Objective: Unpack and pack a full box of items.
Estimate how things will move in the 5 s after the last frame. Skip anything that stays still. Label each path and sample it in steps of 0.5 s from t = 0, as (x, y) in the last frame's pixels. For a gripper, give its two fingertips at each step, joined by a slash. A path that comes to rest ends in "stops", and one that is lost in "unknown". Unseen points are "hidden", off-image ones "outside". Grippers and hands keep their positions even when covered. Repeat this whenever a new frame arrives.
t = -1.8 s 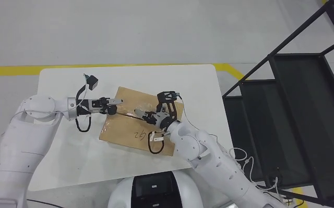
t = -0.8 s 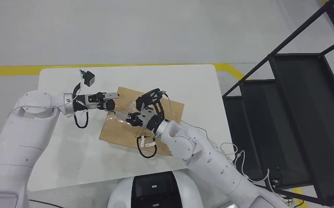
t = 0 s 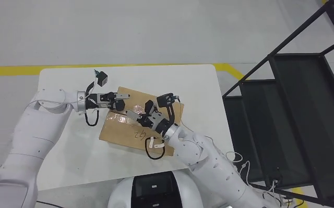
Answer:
brown cardboard box: (144, 122) (144, 122) (144, 122) (144, 122) (142, 122) (137, 123) (137, 123) (137, 123) (138, 123) (142, 124) (143, 125)
clear packing tape strip: (142, 119) (142, 119) (142, 119) (144, 119) (145, 120) (143, 120) (149, 119) (155, 116) (163, 115) (158, 120) (148, 125)
robot's left gripper: (123, 106)/(128, 95) (123, 104)/(127, 94) (108, 93)/(103, 81) (89, 87)/(79, 73) (86, 86)/(75, 74) (90, 87)/(80, 75) (96, 89)/(88, 77) (101, 102)/(102, 89) (106, 111)/(106, 97) (111, 113)/(116, 101) (110, 109)/(115, 96)
robot's right gripper: (126, 113)/(147, 104) (121, 119)/(143, 112) (112, 116)/(135, 109) (117, 113)/(132, 111) (124, 109)/(124, 109) (125, 112)/(125, 112) (137, 112)/(137, 111) (152, 110)/(152, 110) (166, 110)/(166, 110) (157, 112)/(157, 112) (132, 119)/(132, 118)

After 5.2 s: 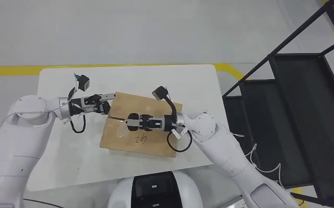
robot's left gripper: (110, 108)/(114, 95) (110, 106)/(113, 93) (108, 100)/(108, 86) (72, 83)/(52, 65) (71, 84)/(51, 67) (72, 84)/(52, 68) (74, 85)/(55, 68) (72, 84)/(51, 68) (69, 85)/(47, 69) (73, 85)/(53, 69) (78, 86)/(59, 70)
robot's right gripper: (126, 123)/(126, 122) (115, 126)/(115, 126) (114, 121)/(114, 121) (113, 118)/(113, 118) (114, 116)/(114, 116) (114, 116)/(114, 116) (104, 115)/(117, 116) (93, 111)/(108, 114) (88, 108)/(102, 112) (92, 121)/(106, 118) (116, 127)/(132, 124)

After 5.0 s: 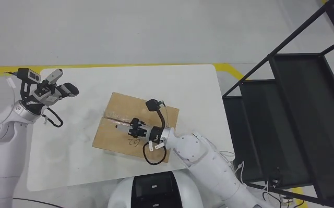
robot's left gripper: (78, 86)/(59, 70) (79, 86)/(61, 70) (88, 88)/(69, 73) (115, 111)/(110, 99) (123, 115)/(126, 103) (108, 111)/(109, 99) (103, 111)/(103, 98) (90, 87)/(75, 73) (80, 84)/(57, 69) stops
robot's right gripper: (116, 127)/(132, 124) (129, 128)/(142, 127) (150, 135)/(158, 133) (185, 144)/(187, 137) (195, 147)/(195, 139) (187, 144)/(188, 134) (184, 144)/(187, 133) (185, 135)/(190, 124) (182, 129)/(190, 121) (140, 135)/(155, 125) (134, 131)/(149, 126)

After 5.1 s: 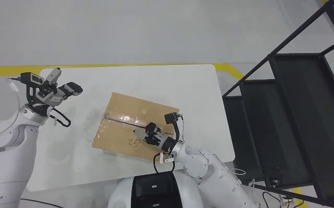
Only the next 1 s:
robot's right gripper: (134, 132)/(149, 127) (151, 130)/(162, 122) (193, 126)/(197, 119)

